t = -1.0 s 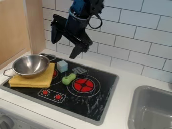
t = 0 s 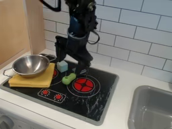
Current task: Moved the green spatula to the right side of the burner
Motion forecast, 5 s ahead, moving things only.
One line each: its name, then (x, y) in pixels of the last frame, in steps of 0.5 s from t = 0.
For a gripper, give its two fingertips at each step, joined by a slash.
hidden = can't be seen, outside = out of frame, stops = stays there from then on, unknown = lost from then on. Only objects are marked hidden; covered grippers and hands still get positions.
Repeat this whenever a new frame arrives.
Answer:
green-handled spatula: (74, 75) (74, 75) (74, 75) (73, 75) (68, 76) (80, 71) (92, 66) (102, 76) (108, 81) (110, 81) (110, 81)
black robot gripper: (59, 61)/(77, 75) (58, 70)/(75, 82) (58, 78)/(74, 87) (62, 80)/(71, 86) (59, 81)/(67, 86) (71, 76)/(80, 81) (84, 71)/(93, 76) (94, 80)/(104, 86) (100, 84)/(109, 92) (102, 83)/(113, 93) (101, 82)/(117, 95)

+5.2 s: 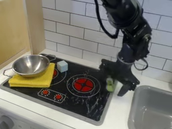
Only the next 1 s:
black robot gripper: (101, 82)/(119, 96) (96, 61)/(115, 74) (92, 51)/(112, 64)

